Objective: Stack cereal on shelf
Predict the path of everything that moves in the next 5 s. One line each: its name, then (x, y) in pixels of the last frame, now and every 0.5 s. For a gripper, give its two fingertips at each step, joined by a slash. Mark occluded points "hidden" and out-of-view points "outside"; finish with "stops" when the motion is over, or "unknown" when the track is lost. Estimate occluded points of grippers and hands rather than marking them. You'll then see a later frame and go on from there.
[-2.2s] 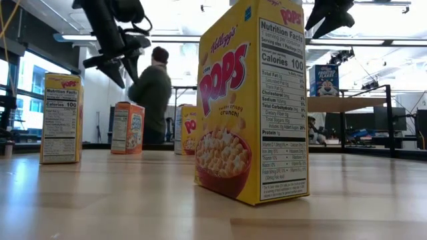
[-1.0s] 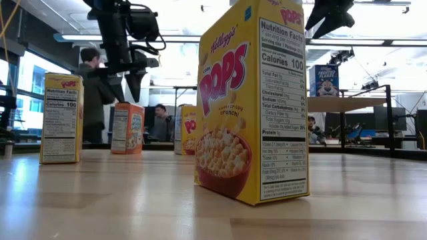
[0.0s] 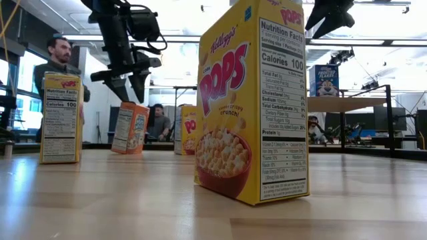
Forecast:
orange Mini-Wheats cereal box: (130, 128) (128, 128) (128, 128) (128, 128) (129, 128) (128, 128) (127, 128) (126, 129) (126, 127) (131, 115) (149, 76)
robot's left gripper: (129, 106)/(141, 103) (124, 106)/(136, 105) (124, 106)/(137, 105) (125, 106)/(137, 105) (125, 106)/(138, 105) (124, 106)/(139, 104) (121, 109)/(136, 108) (120, 116)/(133, 116) (122, 117)/(132, 118) (125, 106)/(132, 105) (146, 63)/(151, 60)

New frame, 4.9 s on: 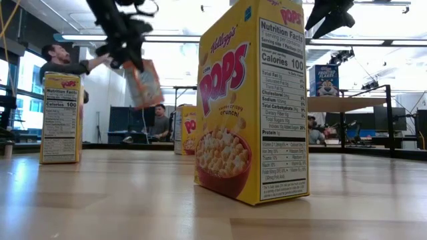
orange Mini-Wheats cereal box: (143, 84) (172, 43) hidden hidden hidden hidden hidden hidden hidden hidden hidden
robot's left gripper: (140, 71)/(145, 69) (166, 35)/(169, 33) (190, 26)/(194, 25) (208, 36)/(211, 35) (223, 51)/(225, 50) (228, 66)/(230, 65) (228, 68)/(230, 68) (228, 73)/(230, 72) (228, 73)/(231, 72) stops

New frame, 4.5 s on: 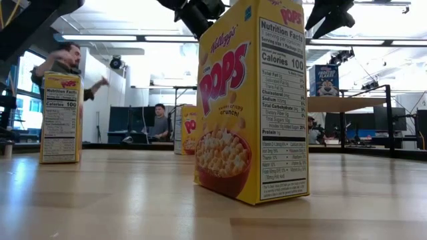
robot's left gripper: (231, 71)/(234, 70) (230, 71)/(233, 70) (229, 71)/(233, 70) (224, 71)/(229, 70) (227, 68)/(231, 67) (228, 73)/(232, 71) (226, 74)/(232, 72) (221, 68)/(227, 66) (214, 67)/(219, 64) (219, 72)/(225, 71) (226, 76)/(231, 76)

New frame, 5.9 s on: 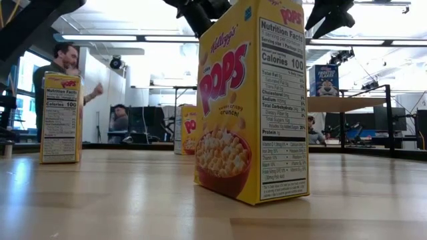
robot's left gripper: (228, 75)/(233, 74) (217, 67)/(222, 63) (210, 45)/(214, 34) (208, 32)/(208, 15) (213, 14)/outside outside outside outside (251, 21)/(195, 9) (253, 58)/(196, 53) (242, 61)/(199, 56)

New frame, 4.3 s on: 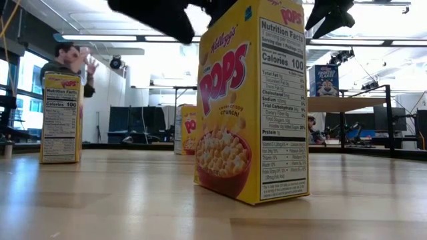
yellow Corn Pops cereal box: (253, 103) (253, 103) (244, 102) (260, 84) (288, 58) (298, 39) (304, 28) (303, 31) (300, 39) (296, 46) (300, 40)
robot's left gripper: (254, 43)/(198, 36) (249, 60)/(198, 56) (239, 60)/(203, 53) (248, 52)/(225, 44) (274, 38)/(267, 27) (279, 27)/(277, 17) (283, 19)/(283, 8) (281, 22)/(283, 11) (276, 32)/(280, 20) (273, 38)/(278, 27) (275, 37)/(281, 27)
robot's right gripper: (306, 31)/(313, 39) (306, 30)/(313, 39) (306, 30)/(313, 39) (306, 30)/(313, 39) (306, 30)/(313, 39) (306, 30)/(313, 39) (302, 29)/(311, 38) (303, 29)/(311, 38) outside/(297, 16) outside/(296, 6) outside/(289, 13)

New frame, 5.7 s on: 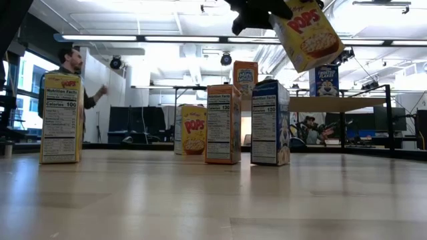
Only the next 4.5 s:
yellow Corn Pops cereal box: (306, 33) (306, 33) (307, 33) (306, 34) (305, 35) (302, 39) (292, 40) (285, 22) (294, 8) (306, 17)
robot's left gripper: (284, 27)/(290, 16) (284, 27)/(290, 16) (284, 26)/(290, 15) (284, 27)/(291, 15) (284, 26)/(293, 12) (272, 6)/outside outside outside (219, 5)/outside (213, 18)/(214, 4)
robot's right gripper: (301, 3)/(291, 23) (299, 7)/(293, 20) (299, 7)/(294, 18) (299, 8)/(294, 19) (298, 7)/(294, 18) (296, 13)/(293, 23) (287, 19)/(286, 25) (281, 0)/(282, 5) outside (304, 13)/(306, 16)

